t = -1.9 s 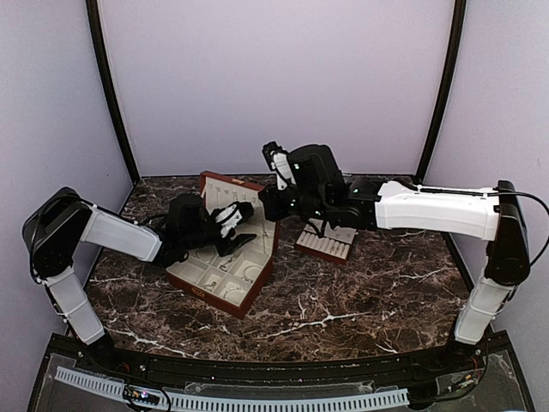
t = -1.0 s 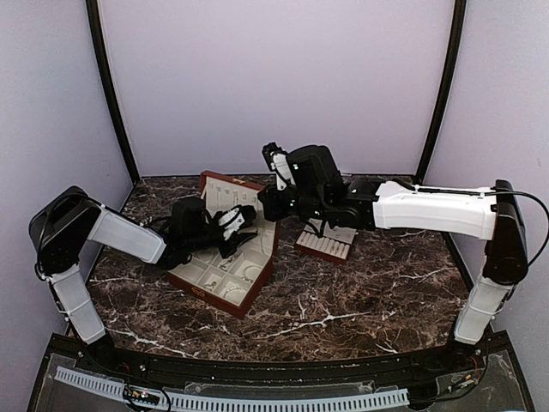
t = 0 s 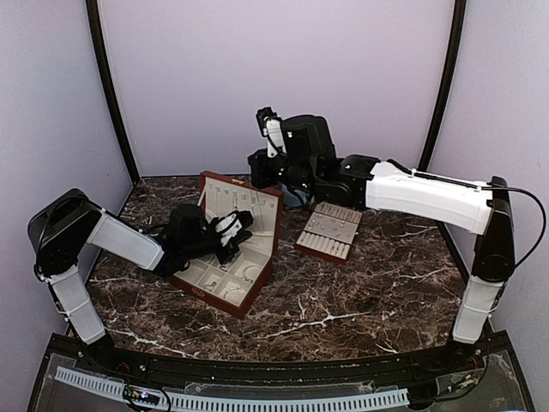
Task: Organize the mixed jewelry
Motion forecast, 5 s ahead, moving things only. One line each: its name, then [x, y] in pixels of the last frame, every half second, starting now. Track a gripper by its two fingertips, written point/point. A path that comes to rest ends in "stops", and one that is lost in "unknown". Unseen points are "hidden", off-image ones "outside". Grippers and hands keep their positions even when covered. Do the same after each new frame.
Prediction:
brown jewelry box: [230, 246] [230, 247] [230, 247] [230, 247] [230, 247] [230, 248] [235, 251] [244, 257] stops
thin chain necklace: [259, 210] [251, 209] [250, 215] [249, 222] [250, 223] [250, 223] [255, 223] [264, 226] stops
robot's left gripper: [248, 233]/[249, 234] [247, 235]/[248, 236] [247, 235]/[248, 236] [247, 235]/[248, 236] [247, 235]/[248, 236] [246, 236]/[247, 238] [257, 239]/[258, 240] [267, 244]/[268, 245] [258, 237]/[265, 248] [221, 204]/[241, 220] [186, 190]/[209, 198]
robot's right gripper: [250, 160]/[250, 160] [247, 166]/[247, 166] [245, 174]/[245, 174] [242, 191]/[242, 191] [245, 198]/[246, 198] [247, 197]/[247, 197] [255, 200]/[255, 200] [264, 205]/[265, 205] stops

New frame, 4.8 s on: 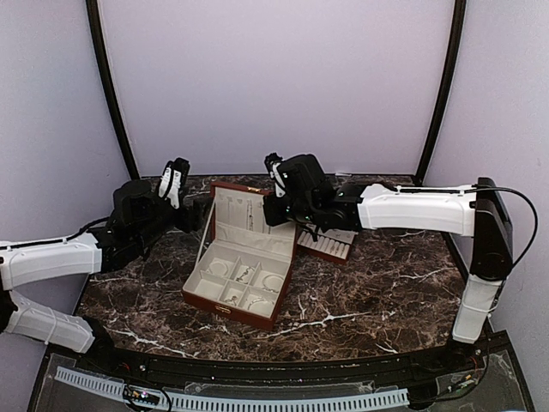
brown jewelry box: [244, 257] [244, 257] [244, 257] [242, 257] [244, 258] [247, 260] [248, 262] [250, 263] [252, 263] [255, 263] [260, 264]
robot's left gripper: [188, 189]/[212, 199] [193, 197]/[213, 203] [205, 200]/[216, 202] [211, 198]/[213, 199] [209, 203]/[211, 204] [208, 206]/[211, 207] [207, 208]/[210, 209] [208, 210]/[211, 210] [208, 214]/[210, 214] [208, 216]/[210, 217] [210, 218]/[213, 218]
robot's right gripper: [267, 202]/[267, 202] [267, 202]/[267, 202] [267, 203]/[267, 203] [265, 204]/[266, 204] [271, 206]/[271, 206] [272, 206]/[272, 206] [261, 207]/[261, 207] [257, 207]/[257, 207] [257, 207]/[257, 207] [258, 206]/[259, 206] [262, 207]/[262, 207]

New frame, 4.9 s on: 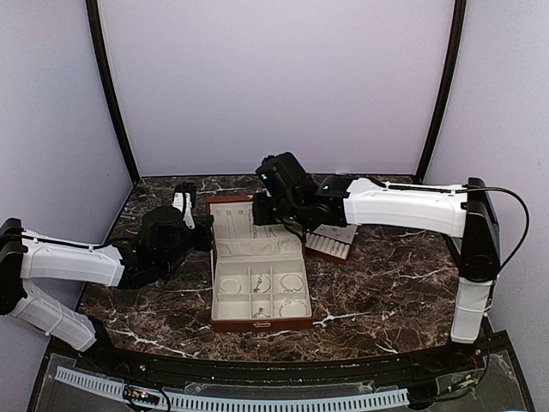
brown jewelry box: [259, 264] [262, 264] [265, 264] [269, 264] [270, 264] [271, 264] [282, 262] stops
thin chain necklace: [264, 227] [266, 227] [269, 227] [272, 227] [273, 227] [273, 227] [283, 224] [287, 222] stops
robot's left gripper: [210, 218]/[213, 218] [211, 218]/[214, 218] [214, 220]/[217, 220] [219, 220]/[221, 221] [219, 220]/[222, 221] [219, 220]/[222, 221] [229, 224]/[237, 226] [232, 221]/[242, 223] [227, 220]/[241, 223] [229, 214]/[244, 217] [233, 214]/[244, 215]
robot's right gripper: [262, 207]/[262, 207] [263, 206]/[263, 206] [267, 208]/[267, 208] [273, 209]/[273, 209] [271, 208]/[273, 208] [268, 208]/[273, 208] [277, 204]/[290, 205] [286, 204]/[298, 204] [288, 207]/[297, 207] [285, 218]/[291, 218] [289, 218]/[291, 218]

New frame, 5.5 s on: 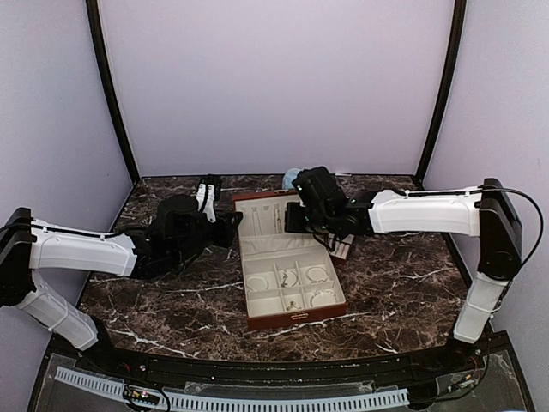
ring and earring tray: [329, 233] [329, 233] [329, 233] [329, 233] [329, 233] [329, 233] [332, 233] [344, 234] [365, 243] [367, 250] [365, 255]
robot's left gripper: [233, 213]/[242, 215] [229, 209]/[244, 212] [213, 211]/[231, 214] [181, 210]/[200, 211] [157, 184]/[177, 186] [158, 187]/[179, 190] [157, 186]/[178, 189] [157, 187]/[178, 190] [161, 188]/[181, 192] stops
robot's right gripper: [291, 217]/[292, 217] [290, 214]/[295, 214] [301, 212]/[311, 211] [359, 197]/[369, 200] [364, 206]/[370, 208] [360, 215]/[366, 217] [360, 220]/[362, 221] [373, 220]/[374, 221] [393, 226]/[394, 226] [390, 228]/[391, 228] [370, 231]/[371, 230]

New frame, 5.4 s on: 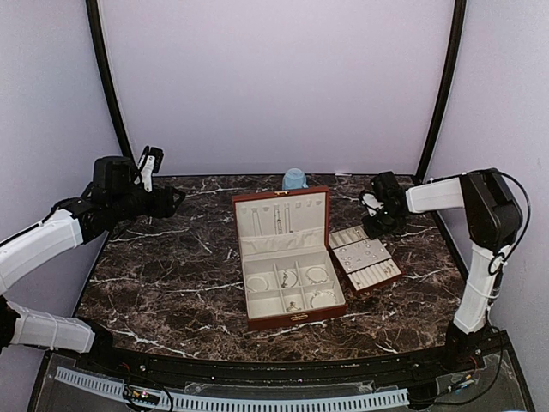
ring and earring tray: [364, 259] [364, 259] [364, 259] [364, 259] [361, 260] [361, 260] [369, 259] [375, 257] [381, 258] [391, 266] [388, 272]
robot's right gripper: [366, 232]/[376, 228] [392, 219]/[406, 221] [399, 278]/[409, 286] [394, 275]/[401, 282] [393, 275]/[397, 279] [394, 269]/[395, 270] [412, 262]/[414, 263] [414, 260]/[415, 260] [426, 261]/[426, 261] [433, 264]/[433, 264] [427, 270]/[427, 270]

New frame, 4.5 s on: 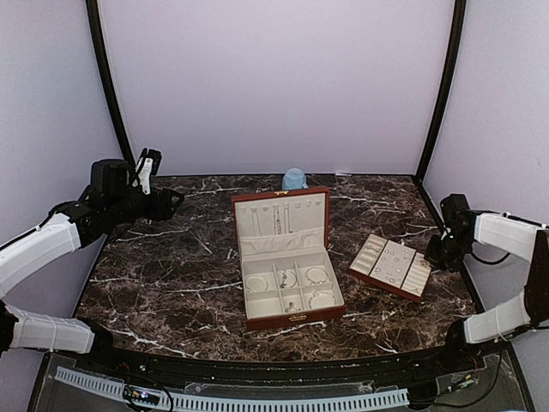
ring and earring tray: [392, 267] [388, 272] [383, 270] [383, 269] [387, 264] [384, 257] [359, 257] [331, 263] [306, 268] [298, 272] [291, 276]
thin chain necklace: [287, 219] [287, 219] [287, 219] [287, 219] [287, 219] [287, 219] [284, 219] [282, 218] [281, 218] [278, 219] [275, 219]
robot's right gripper: [433, 264]/[433, 264] [426, 270]/[426, 270] [420, 267]/[422, 268] [420, 268]/[421, 268] [427, 266]/[428, 266] [423, 252]/[423, 252] [392, 245]/[392, 245] [364, 243]/[364, 243] [335, 244]/[335, 244] [330, 250]/[331, 250] [325, 252]/[325, 252]

